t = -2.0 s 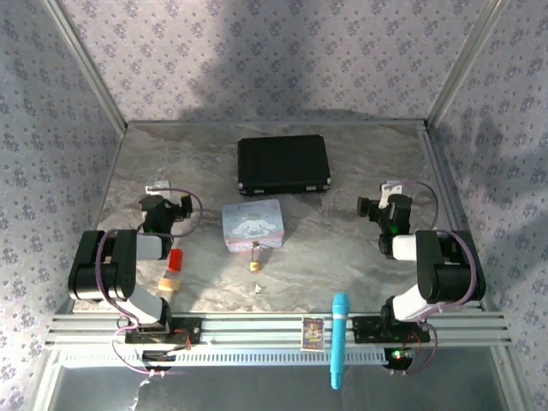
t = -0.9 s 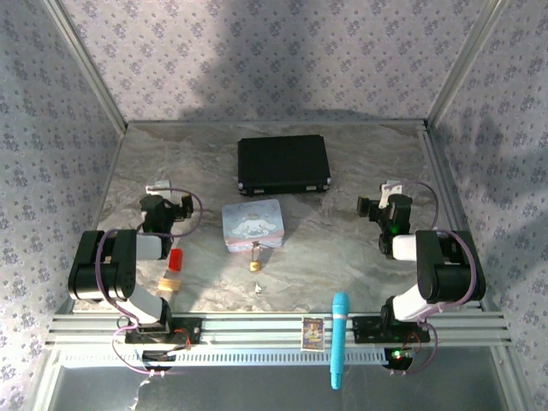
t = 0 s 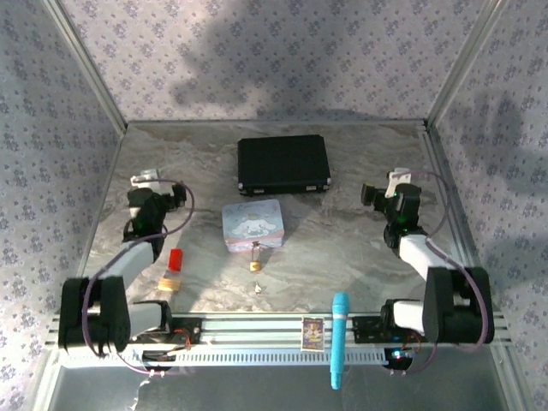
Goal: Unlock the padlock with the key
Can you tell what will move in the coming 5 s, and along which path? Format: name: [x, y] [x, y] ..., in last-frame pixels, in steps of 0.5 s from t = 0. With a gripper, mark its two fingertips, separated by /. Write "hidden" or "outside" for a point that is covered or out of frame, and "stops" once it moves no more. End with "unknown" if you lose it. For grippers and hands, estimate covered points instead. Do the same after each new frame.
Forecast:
robot's left gripper: [145, 189]/[175, 183] [168, 206]/[190, 191] [211, 245]/[229, 236] [226, 258]/[243, 250] [223, 257]/[240, 248] [221, 257]/[238, 248] [219, 259]/[236, 249] [227, 260]/[240, 252] [233, 262]/[244, 255] [231, 263]/[241, 256] [229, 265]/[240, 257]
robot's right gripper: [370, 185]/[401, 187] [342, 194]/[368, 197] [282, 252]/[304, 241] [259, 281]/[274, 273] [255, 288]/[264, 284] [255, 290]/[262, 286] [257, 290]/[262, 288] [262, 287]/[262, 287] [271, 283]/[271, 283] [267, 284]/[278, 279] [260, 288]/[273, 283]

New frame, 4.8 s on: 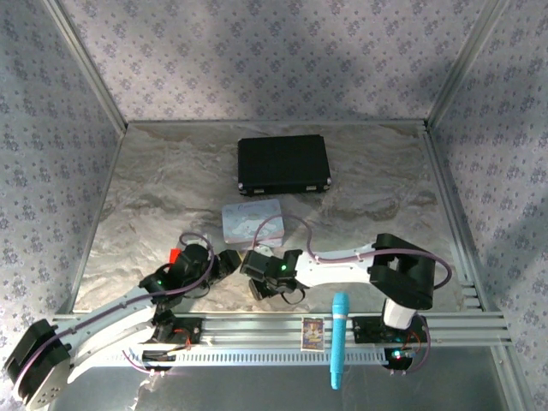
robot's left gripper: [230, 265]/[240, 258] [229, 266]/[240, 258] [228, 266]/[239, 258] [234, 264]/[243, 257] [248, 263]/[256, 257] [259, 257]/[263, 253] [262, 253]/[262, 253] [258, 233]/[258, 233] [260, 222]/[260, 222] [261, 222]/[261, 222] [241, 230]/[251, 222]
robot's right gripper: [259, 288]/[273, 282] [265, 286]/[274, 283] [269, 285]/[270, 284] [276, 285]/[276, 285] [270, 277]/[270, 277] [263, 267]/[263, 267] [261, 263]/[270, 257] [260, 240]/[267, 236] [256, 241]/[259, 239] [258, 236]/[258, 236] [266, 243]/[266, 243]

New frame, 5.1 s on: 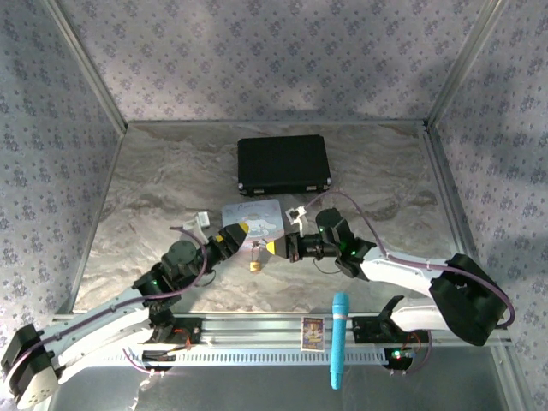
small silver key: [265, 244] [279, 252] [283, 253] [284, 255] [278, 260] [270, 263] stops
robot's left gripper: [238, 234]/[247, 227] [237, 260]/[249, 256] [249, 260]/[261, 258] [256, 257]/[263, 257] [260, 257]/[263, 257] [256, 252]/[258, 250] [258, 250]/[260, 248] [259, 250]/[260, 248] [261, 248]/[263, 246] stops
robot's right gripper: [269, 246]/[269, 246] [284, 256]/[284, 256] [287, 256]/[287, 256] [288, 257]/[289, 257] [283, 264]/[283, 265] [273, 268]/[273, 268] stops

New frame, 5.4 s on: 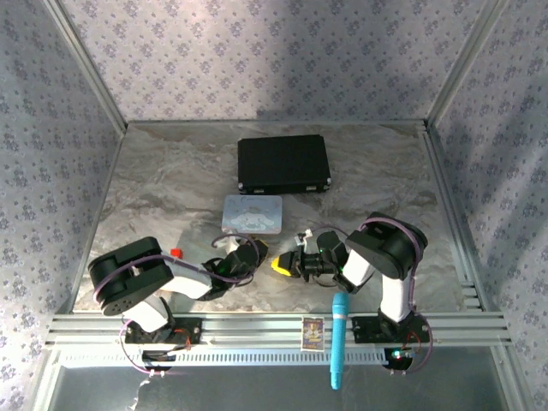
brass padlock: [259, 244] [259, 243] [258, 242] [259, 241] [260, 241] [260, 244] [264, 252] [267, 256] [266, 256] hidden hidden
blue and pink cartoon tin box: [252, 218] [252, 217] [252, 217] [252, 216] [252, 216] [253, 217] [256, 222] [259, 226] stops
robot's right gripper: [273, 264]/[273, 264] [272, 263]/[272, 263] [270, 260]/[270, 260] [271, 257]/[271, 258] [271, 254]/[271, 254] [272, 255]/[272, 256] [276, 257]/[281, 262] [283, 254]/[301, 251] [278, 269]/[288, 255] [272, 271]/[277, 262] [272, 265]/[273, 263]

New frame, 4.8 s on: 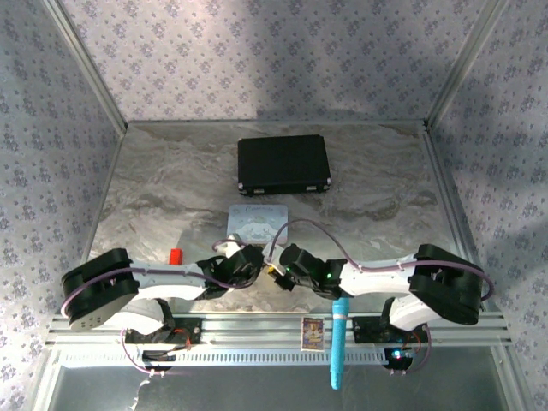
blue and pink cartoon tin box: [258, 228] [257, 226] [258, 225] [257, 226] [256, 227] [253, 227] [249, 227] [245, 227] [244, 228] stops
robot's left gripper: [264, 256]/[266, 254] [265, 254]/[267, 252] [268, 252]/[269, 250] [266, 257]/[268, 255] [263, 259]/[265, 257] [251, 262]/[253, 260] [234, 261]/[237, 261] [235, 263]/[240, 264] [236, 265]/[241, 266] [237, 266]/[242, 268] [238, 267]/[248, 270]
robot's right gripper: [271, 267]/[274, 263] [273, 267]/[274, 266] [276, 264]/[277, 263] [279, 258]/[283, 256] [278, 232]/[295, 230] [275, 225]/[294, 224] [271, 223]/[287, 223] stops

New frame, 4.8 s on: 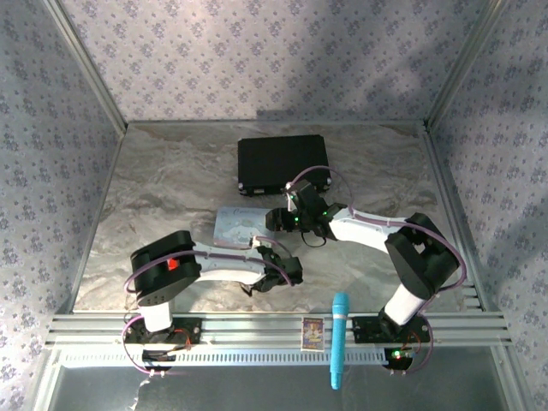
brass padlock: hidden hidden hidden [247, 270] [246, 270] [246, 268] [245, 267] [244, 265] [245, 263] [251, 262] [257, 260]
blue and pink cartoon tin box: [244, 231] [244, 231] [245, 231] [245, 231] [245, 231] [245, 231] [245, 231] [245, 231] [246, 230] [251, 227] [256, 224]
robot's left gripper: [239, 267]/[247, 270] [238, 267]/[253, 272] [232, 260]/[263, 264] [223, 256]/[244, 250] [226, 263]/[242, 259] [230, 261]/[240, 258] [225, 258]/[236, 255] [220, 260]/[230, 256] [218, 260]/[228, 255] [214, 259]/[225, 255] [223, 233]/[238, 237]
robot's right gripper: [270, 222]/[286, 221] [269, 221]/[286, 221] [270, 211]/[295, 209] [274, 225]/[293, 218] [252, 272]/[265, 264] [249, 276]/[263, 268] [243, 275]/[261, 266] [245, 273]/[260, 266] [248, 271]/[260, 266] [253, 268]/[260, 266] [259, 265]/[264, 264]

